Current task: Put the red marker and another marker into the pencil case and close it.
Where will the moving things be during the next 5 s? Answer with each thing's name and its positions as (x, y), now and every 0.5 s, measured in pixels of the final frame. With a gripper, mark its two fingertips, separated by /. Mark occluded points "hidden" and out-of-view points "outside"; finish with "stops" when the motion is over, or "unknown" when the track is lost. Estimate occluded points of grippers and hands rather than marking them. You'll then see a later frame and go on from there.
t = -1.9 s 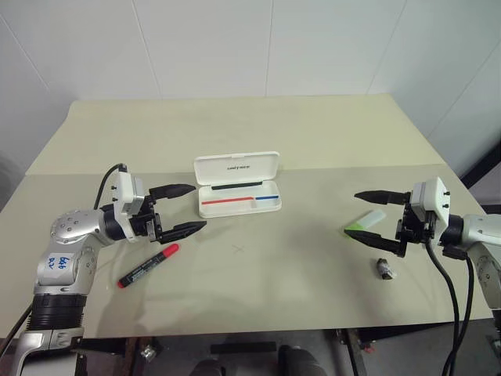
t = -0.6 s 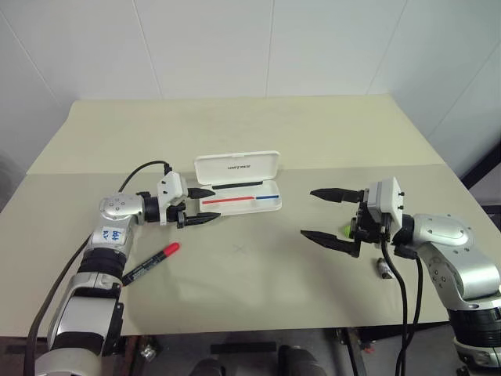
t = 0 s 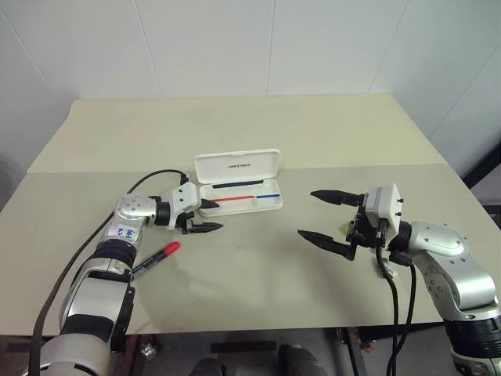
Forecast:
white pencil case: (239, 183) (238, 183) (238, 183) (254, 206) (263, 220) stops
black marker with red cap: (149, 266) (149, 266) (149, 266) (149, 266) hidden hidden hidden (148, 264) (148, 264) (149, 264) (171, 255)
left gripper: (220, 205)/(223, 226) (224, 206)/(226, 222) (224, 212)/(227, 218) (233, 234)/(235, 241) (240, 248)/(242, 256) (249, 253)/(250, 264) (246, 249)/(247, 266) (204, 216)/(214, 255) (145, 234)/(166, 259) (149, 247)/(163, 266) (174, 242)/(183, 258)
right gripper: (310, 193)/(297, 231) (312, 191)/(298, 230) (314, 189)/(300, 228) (320, 196)/(307, 233) (331, 204)/(318, 240) (334, 205)/(320, 241) (326, 206)/(314, 242) (320, 208)/(314, 247) (319, 214)/(322, 256) (319, 218)/(322, 260) (322, 218)/(322, 259)

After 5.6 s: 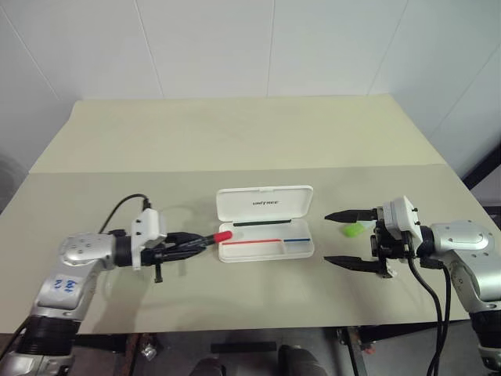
white pencil case: (265, 223) (265, 223) (265, 223) (264, 223) (262, 223) (260, 223) (257, 224) (253, 224) (248, 224) stops
black marker with red cap: (197, 244) (235, 239) (265, 228) (265, 234) (263, 233) (261, 233) (259, 233) (256, 233) (251, 233) stops
highlighter with green cap: (365, 223) (365, 223) (365, 223) (364, 222) (362, 221) (361, 219) (357, 219) (353, 219) (354, 222) (350, 224) (348, 225)
small black and white eraser: (387, 268) (387, 268) (387, 268) (385, 267) (383, 265) (381, 264) (377, 263) (373, 261) (366, 259) (363, 258) (368, 259)
left gripper: (204, 237)/(207, 248) (240, 233)/(241, 245) (269, 223)/(271, 234) (258, 225)/(260, 249) (242, 226)/(245, 259) (226, 228)/(229, 269) (212, 228)/(217, 268) (209, 229)/(215, 270) (206, 230)/(213, 272) (211, 233)/(217, 275) (210, 229)/(213, 270)
right gripper: (324, 218)/(323, 258) (324, 220)/(321, 260) (324, 221)/(319, 261) (333, 218)/(331, 255) (344, 214)/(347, 248) (355, 210)/(363, 241) (352, 214)/(361, 239) (347, 216)/(356, 234) (343, 219)/(349, 230) (338, 219)/(344, 232) (340, 206)/(344, 219)

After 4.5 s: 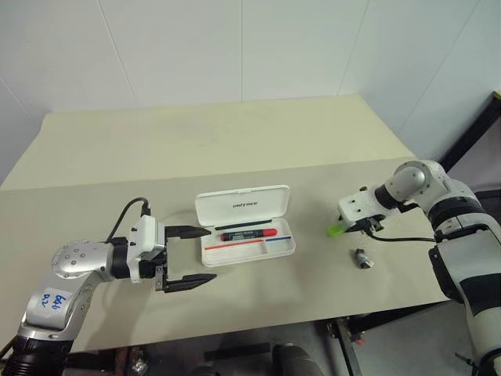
white pencil case: (245, 226) (247, 225) (250, 225) (253, 224) (253, 224) (252, 224) (253, 224) (255, 222) stops
black marker with red cap: (248, 234) (251, 234) (254, 234) (256, 233) (256, 233) (255, 233) (256, 233) (258, 232) stops
highlighter with green cap: (350, 224) (348, 225) (349, 225) (351, 226) (351, 226) (350, 228) (354, 210) (318, 238) (276, 237) (240, 240) (243, 246)
small black and white eraser: (363, 258) (368, 259) (372, 260) (374, 261) (374, 261) (373, 260) (374, 261) (377, 262) (381, 264) hidden hidden
left gripper: (211, 233)/(217, 275) (210, 229)/(213, 270) (210, 231)/(212, 271) (211, 234)/(213, 275) (207, 232)/(209, 273) (203, 229)/(206, 270) (202, 225)/(204, 266) (197, 228)/(199, 268) (193, 230)/(194, 269) stops
right gripper: (338, 219)/(344, 232) (340, 206)/(344, 219) (341, 205)/(344, 220) (347, 209)/(353, 231) (349, 216)/(353, 237) (350, 220)/(351, 235) (353, 204)/(353, 218) (317, 230)/(319, 248) (278, 229)/(279, 247) (241, 230)/(243, 248) (238, 233)/(242, 257)

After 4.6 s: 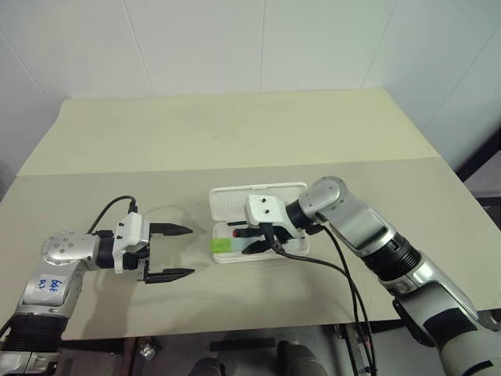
highlighter with green cap: (240, 244) (243, 247) (247, 249) stops
small black and white eraser: hidden hidden hidden (381, 264) (381, 264) (380, 263) (382, 264) (380, 263) (367, 249) (352, 233) (329, 217)
left gripper: (193, 231)/(195, 270) (193, 232)/(195, 271) (193, 233)/(196, 271) (198, 232)/(201, 271) (222, 233)/(226, 274) (233, 235)/(237, 277) (233, 228)/(236, 268) (234, 219)/(236, 258) (230, 220)/(232, 259) (227, 221)/(230, 260) (223, 221)/(225, 259)
right gripper: (239, 234)/(241, 252) (237, 233)/(242, 258) (236, 232)/(243, 264) (250, 222)/(254, 260) (326, 197)/(312, 225) (377, 224)/(350, 241) (398, 248)/(363, 253) (394, 260)/(368, 262) (372, 246)/(358, 251) (354, 229)/(345, 236) (328, 213)/(323, 223)

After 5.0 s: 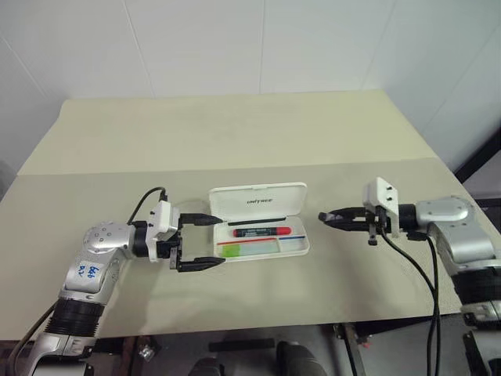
small black and white eraser: (329, 217) (310, 228) (296, 237) (297, 240) (297, 243) (297, 244) (298, 244) stops
left gripper: (223, 221)/(225, 259) (220, 220)/(223, 259) (217, 219)/(222, 258) (216, 215)/(222, 253) (215, 210)/(222, 248) (212, 198)/(219, 231) (207, 184)/(212, 204) (202, 170)/(205, 178) (220, 172)/(222, 176) (235, 186)/(236, 190) (224, 163)/(225, 167)
right gripper: (328, 213)/(323, 223) (308, 224)/(306, 234) (294, 231)/(294, 243) (302, 227)/(304, 249) (310, 223)/(314, 254) (318, 216)/(321, 251) (321, 207)/(320, 242) (323, 198)/(319, 232) (325, 193)/(320, 228) stops

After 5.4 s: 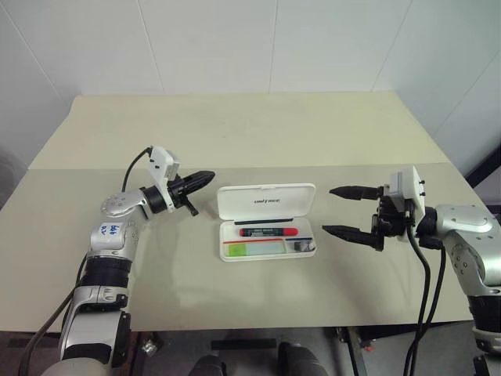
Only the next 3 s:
white pencil case: (267, 222) (267, 237) stops
left gripper: (214, 172)/(214, 175) (233, 211)/(234, 215) (243, 238)/(243, 242) (248, 248)/(248, 251) (253, 233)/(253, 237) (210, 195)/(216, 219) (194, 192)/(204, 227)
right gripper: (329, 191)/(322, 227) (341, 197)/(332, 233) (345, 199)/(336, 233) (343, 197)/(332, 230) (341, 194)/(328, 229) (341, 190)/(330, 224) (355, 188)/(344, 222)

